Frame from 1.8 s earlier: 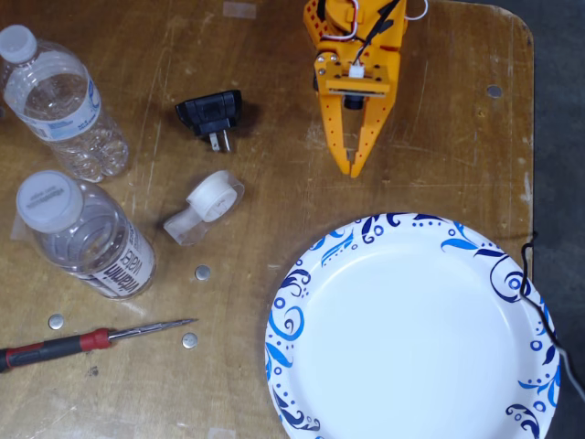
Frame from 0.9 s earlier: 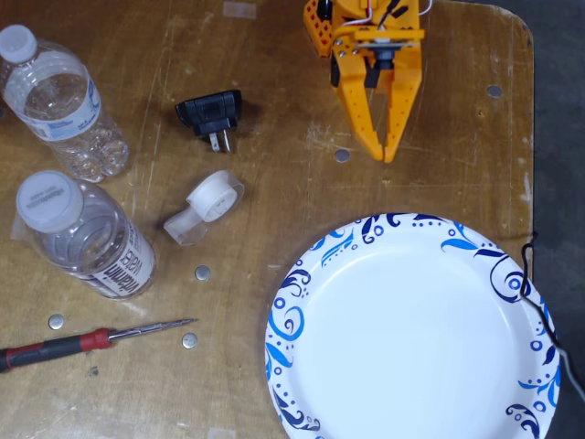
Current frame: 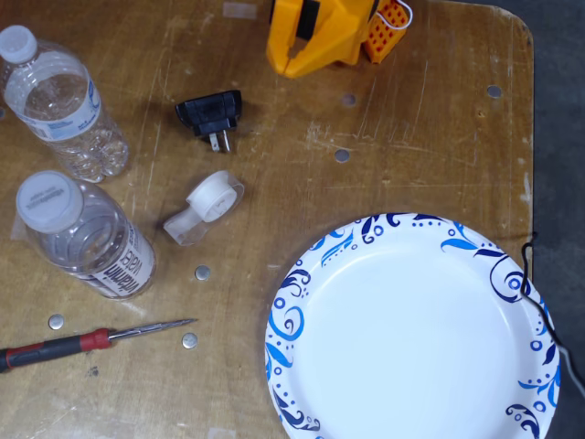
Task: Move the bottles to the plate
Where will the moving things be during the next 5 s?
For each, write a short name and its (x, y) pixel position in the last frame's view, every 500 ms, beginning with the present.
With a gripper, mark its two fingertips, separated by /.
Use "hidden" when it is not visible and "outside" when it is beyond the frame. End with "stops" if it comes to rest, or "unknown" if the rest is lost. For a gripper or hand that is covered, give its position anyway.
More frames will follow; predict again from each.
vitaminwater bottle with white label: (89, 237) (89, 237) (89, 237) (89, 237) (89, 237) (89, 237) (89, 237) (89, 237) (81, 233) (72, 236) (153, 231)
gripper: (271, 75)/(270, 75) (204, 44)/(198, 42) (175, 99)/(132, 83) (104, 183)/(67, 157) (94, 209)/(45, 175) (74, 233)/(30, 199) (73, 248)/(31, 213) (68, 255)/(27, 219) (38, 237)/(21, 219) (31, 230)/(12, 213) (93, 228)/(64, 214)

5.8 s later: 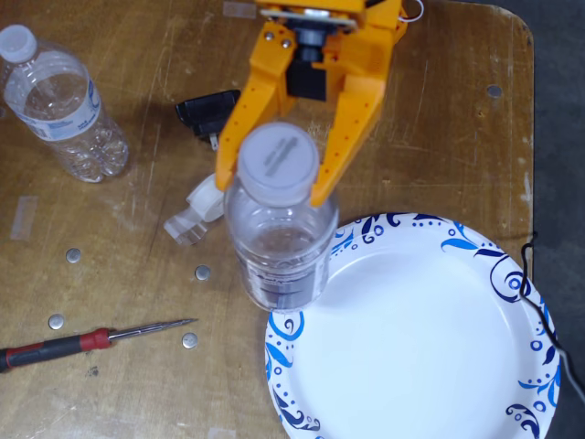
vitaminwater bottle with white label: (282, 222) (372, 252) (433, 271) (448, 275) (464, 279) (459, 282) (452, 283) (455, 283) stops
gripper: (315, 206)/(267, 207) (462, 246)/(415, 255) (508, 253)/(463, 268) (534, 248)/(492, 264) (538, 262)/(496, 277) (524, 277)/(481, 291) (509, 277)/(468, 290) (529, 272)/(474, 291) (551, 250)/(452, 295) (510, 187)/(457, 212) (248, 78)/(247, 78)

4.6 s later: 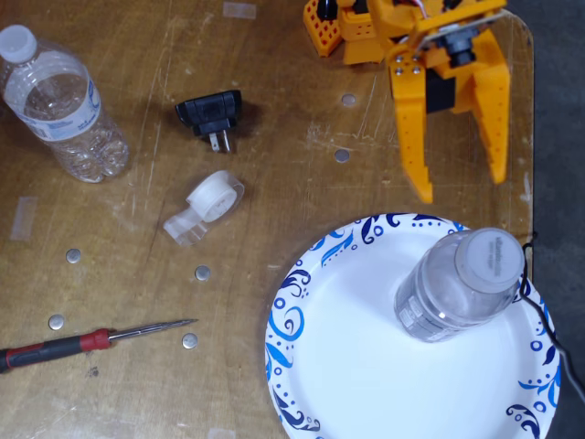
clear water bottle with blue label: (63, 107) (63, 107) (63, 107) (63, 107) (63, 107) (63, 107) (64, 108) (58, 116) (41, 129) (71, 173) (264, 308)
gripper: (472, 177)/(449, 186) (173, 12)/(173, 12) (74, 28)/(58, 10) (30, 55)/(11, 25) outside outside (0, 80)/outside outside outside (46, 128)/(30, 123) (308, 312)/(285, 312)

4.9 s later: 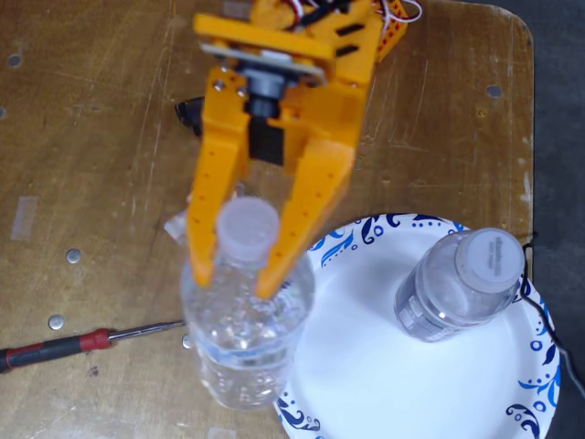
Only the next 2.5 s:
clear water bottle with blue label: (247, 307) (334, 313) (360, 326) (364, 324) (361, 320) (359, 318)
gripper: (268, 288)/(244, 287) (353, 357)/(335, 355) (389, 341)/(370, 342) (382, 337)/(364, 338) (382, 326)/(365, 326) (383, 325)/(365, 325)

